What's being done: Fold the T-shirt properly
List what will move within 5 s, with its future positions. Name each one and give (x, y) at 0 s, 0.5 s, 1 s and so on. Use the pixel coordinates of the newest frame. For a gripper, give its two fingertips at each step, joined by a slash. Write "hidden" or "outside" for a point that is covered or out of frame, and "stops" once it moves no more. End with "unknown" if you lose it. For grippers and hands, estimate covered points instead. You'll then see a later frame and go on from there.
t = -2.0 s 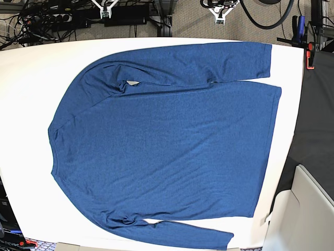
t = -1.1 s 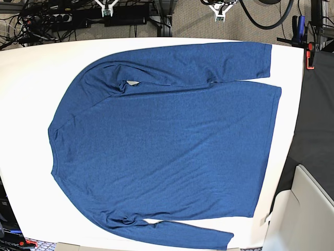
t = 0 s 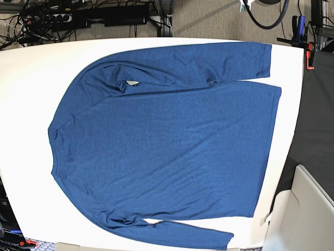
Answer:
robot's left gripper: outside (262, 14)/(261, 14) (269, 47)/(269, 47) (262, 63)/(254, 63) (276, 61)/(262, 63) (274, 58)/(260, 61) (260, 61)/(256, 62) (258, 63)/(257, 63) (257, 63)/(257, 63) (257, 63)/(257, 63) (257, 55)/(256, 55)
robot's right gripper: outside (63, 8)/(62, 8) (57, 32)/(56, 32) (57, 52)/(49, 53) (44, 65)/(35, 66) (40, 72)/(32, 71) (43, 73)/(36, 71) (57, 72)/(50, 70) (75, 84)/(61, 80) (87, 88)/(76, 82) (82, 71)/(82, 71)

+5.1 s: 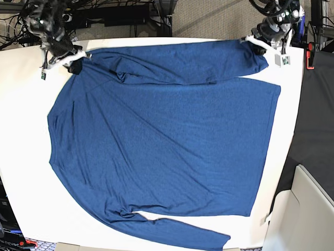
blue long-sleeved T-shirt: (164, 139) (159, 140) (157, 147) (157, 149) (157, 148) (157, 147) (158, 145) (160, 141) (158, 157) (158, 164) (158, 164)
robot's left gripper: (258, 51)/(257, 51) (263, 69)/(262, 69) (273, 106)/(273, 106) (269, 90)/(267, 91) (275, 84)/(265, 88) (265, 86)/(257, 91) (262, 85)/(261, 86) (277, 74)/(276, 74) (274, 117)/(273, 118) (270, 130)/(270, 130) (265, 124)/(262, 128)
robot's right gripper: (81, 68)/(80, 68) (68, 80)/(68, 80) (67, 92)/(66, 92) (69, 90)/(69, 90) (71, 90)/(70, 90) (71, 90)/(70, 90) (71, 87)/(70, 87) (73, 74)/(72, 74) (58, 118)/(57, 117) (66, 137)/(66, 136) (72, 136)/(67, 132)

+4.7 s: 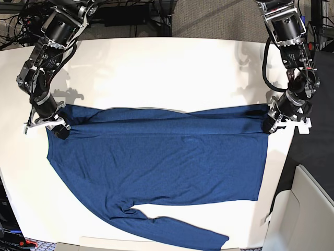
blue long-sleeved T-shirt: (158, 164) (158, 164) (158, 164) (158, 164) (158, 164) (158, 163) (156, 150) (153, 126) (153, 121) stops
robot's left gripper: (267, 131)/(267, 131) (273, 122)/(269, 129) (269, 107)/(264, 113) (255, 115)/(251, 121) (251, 118)/(251, 119) (251, 117)/(251, 118) (256, 106)/(256, 107) (270, 78)/(269, 78) (268, 89)/(267, 90) (267, 80)/(263, 82) (267, 77)/(264, 80)
robot's right gripper: (69, 135)/(68, 135) (71, 131)/(64, 127) (66, 114)/(57, 111) (56, 109)/(49, 105) (57, 107)/(51, 101) (61, 117)/(61, 117) (54, 93)/(54, 93) (43, 69)/(42, 69) (49, 65)/(46, 62) (60, 64)/(51, 63) (97, 82)/(86, 90)

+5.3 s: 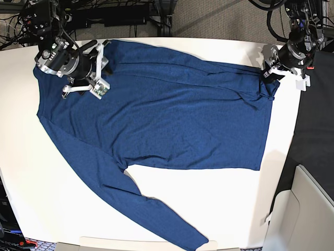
robot's left gripper: (268, 78)/(264, 81) (268, 78)/(264, 81) (268, 79)/(264, 82) (268, 79)/(264, 82) (267, 78)/(264, 81) (268, 78)/(264, 81) (267, 77)/(264, 80) (268, 79)/(264, 82) (267, 79)/(264, 82) (272, 85)/(268, 87) (277, 121)/(271, 125)
robot's right gripper: (108, 70)/(99, 80) (103, 67)/(95, 78) (106, 65)/(99, 77) (90, 84)/(89, 85) (104, 70)/(93, 83) (109, 57)/(100, 72) (107, 54)/(100, 69) (105, 64)/(104, 66) (95, 84)/(94, 85) (99, 92)/(98, 93) (58, 118)/(56, 119)

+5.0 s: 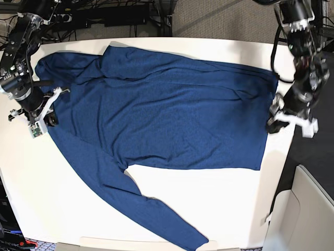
robot's left gripper: (275, 124)/(269, 129) (263, 150)/(255, 155) (265, 151)/(254, 156) (260, 154)/(249, 159) (275, 146)/(263, 152) (264, 147)/(252, 153) (241, 150)/(239, 151) (250, 143)/(248, 143) (256, 141)/(255, 141) (256, 141)/(255, 141) (251, 141)/(250, 141)
robot's right gripper: (57, 119)/(55, 119) (41, 123)/(31, 122) (39, 122)/(29, 121) (39, 121)/(30, 120) (41, 121)/(32, 120) (41, 121)/(32, 120) (41, 121)/(32, 120) (43, 134)/(34, 133) (64, 155)/(52, 152) (86, 163)/(74, 161) (83, 154)/(82, 154)

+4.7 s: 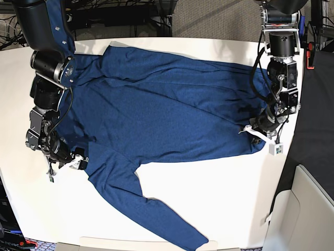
blue long-sleeved T-shirt: (154, 119) (153, 117) (152, 115) (150, 112) (146, 109) (143, 106) (143, 106) (144, 106) (145, 104) (148, 102) (150, 99)
robot's left gripper: (252, 140)/(251, 141) (250, 141)/(249, 142) (251, 156)/(250, 156) (260, 139)/(259, 139) (263, 122)/(261, 122) (261, 114)/(260, 114) (264, 112)/(256, 113) stops
robot's right gripper: (88, 163)/(76, 160) (84, 149)/(83, 149) (71, 131)/(71, 131) (57, 105)/(56, 105) (53, 91)/(53, 91) (51, 95)/(51, 95) (78, 136)/(68, 135) (90, 143)/(79, 142) (107, 133)/(106, 133) (115, 114)/(114, 114) (146, 70)/(146, 71)

